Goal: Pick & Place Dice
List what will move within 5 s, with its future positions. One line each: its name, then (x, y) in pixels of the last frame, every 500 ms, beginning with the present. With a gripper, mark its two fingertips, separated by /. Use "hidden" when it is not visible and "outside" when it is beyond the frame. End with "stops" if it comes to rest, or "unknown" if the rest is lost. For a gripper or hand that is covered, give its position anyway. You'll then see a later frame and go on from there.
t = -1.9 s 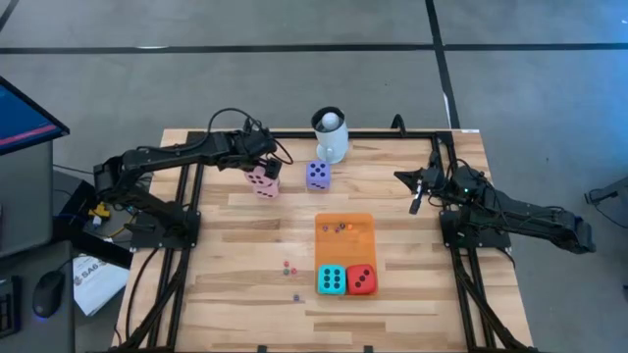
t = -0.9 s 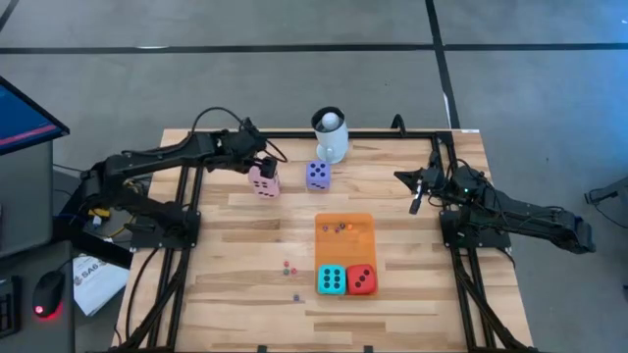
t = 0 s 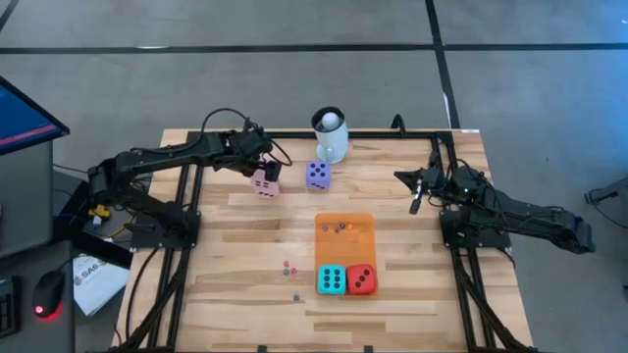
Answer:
robot's left gripper: (253, 166)/(275, 173) (254, 166)/(276, 172) (255, 165)/(277, 172) (249, 162)/(271, 171) (241, 148)/(264, 154) (257, 151)/(280, 156) (270, 149)/(291, 154) (287, 157)/(308, 164) (269, 149)/(293, 156) (253, 152)/(278, 159) (249, 157)/(273, 162)

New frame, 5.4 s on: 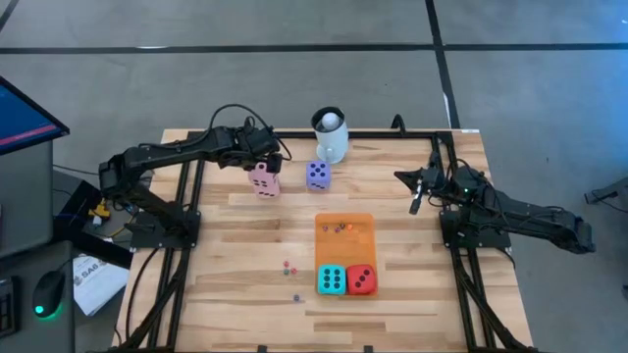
large pink die: (263, 174) (263, 174) (262, 174) (263, 175) (263, 174) (264, 172) (265, 172) (265, 172) (265, 172) (266, 172) (279, 172)
robot's left gripper: (247, 159)/(271, 163) (250, 162)/(274, 167) (249, 164)/(273, 170) (251, 174)/(274, 180) (254, 174)/(277, 179) (259, 173)/(281, 179) (261, 172)/(283, 178) (261, 172)/(283, 178) (261, 172)/(283, 178) (261, 172)/(283, 178) (271, 167)/(291, 177)

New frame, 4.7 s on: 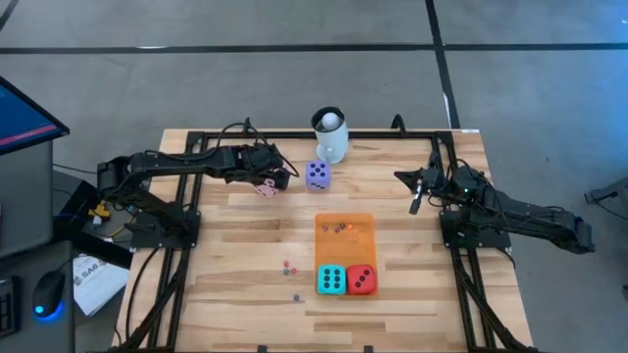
large pink die: (266, 172) (287, 172) (308, 177) (335, 208) (354, 219) (353, 231) (351, 237) (351, 238) (356, 241) stops
robot's left gripper: (262, 172)/(283, 178) (279, 165)/(296, 176) (304, 173)/(316, 190) (333, 200)/(341, 220) (350, 212)/(356, 234) (350, 223)/(355, 246) (349, 226)/(353, 251) (350, 222)/(353, 248) (350, 222)/(353, 247) (338, 215)/(341, 240) (297, 178)/(309, 200)
robot's right gripper: (394, 173)/(394, 173) (394, 173)/(394, 173) (395, 170)/(395, 170) (396, 168)/(396, 168) (395, 171)/(395, 171) (391, 180)/(391, 180) (372, 202)/(372, 202) (357, 216)/(357, 216) (360, 215)/(360, 215) stops

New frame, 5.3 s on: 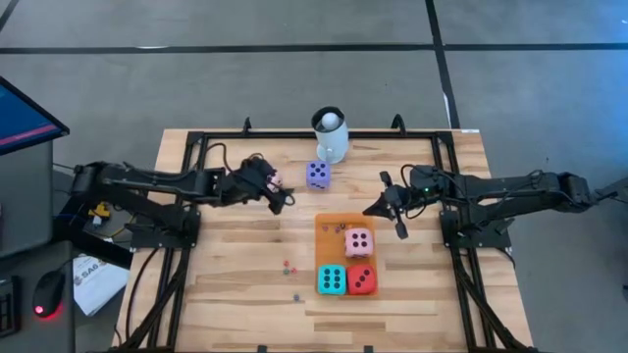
robot's left gripper: (277, 171)/(293, 188) (265, 162)/(285, 174) (260, 165)/(279, 176) (261, 168)/(279, 180) (262, 167)/(280, 181) (262, 168)/(279, 181) (262, 171)/(279, 185) (261, 174)/(278, 188) (259, 179)/(274, 195) stops

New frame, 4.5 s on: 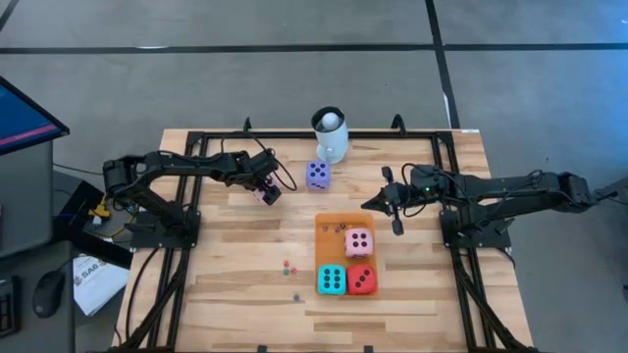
large pink die: (267, 186) (267, 186) (270, 186) (285, 189) (308, 203) (324, 220) (329, 231) (326, 232) (326, 233) (331, 237) (336, 241)
robot's left gripper: (258, 178)/(274, 193) (260, 179)/(274, 194) (262, 176)/(276, 191) (280, 182)/(292, 200) (309, 189)/(315, 213) (326, 207)/(332, 231) (331, 220)/(334, 244) (326, 219)/(330, 243) (328, 222)/(332, 245) (334, 224)/(337, 249) (340, 230)/(343, 256)
robot's right gripper: (361, 207)/(361, 207) (361, 207)/(361, 207) (361, 207)/(361, 207) (361, 207)/(361, 207) (361, 206)/(361, 206) (361, 206)/(361, 206) (357, 204)/(357, 204) (340, 204)/(340, 204) stops

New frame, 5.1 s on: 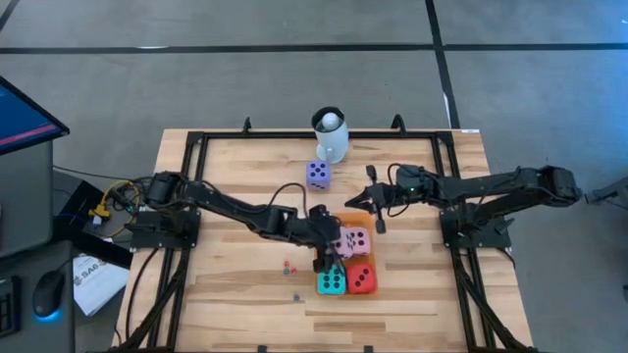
robot's right gripper: (345, 205)/(345, 205) (348, 206)/(348, 206) (348, 206)/(348, 206) (348, 218)/(348, 218) (337, 227)/(337, 227) (334, 237)/(334, 237) (331, 237)/(331, 237) stops

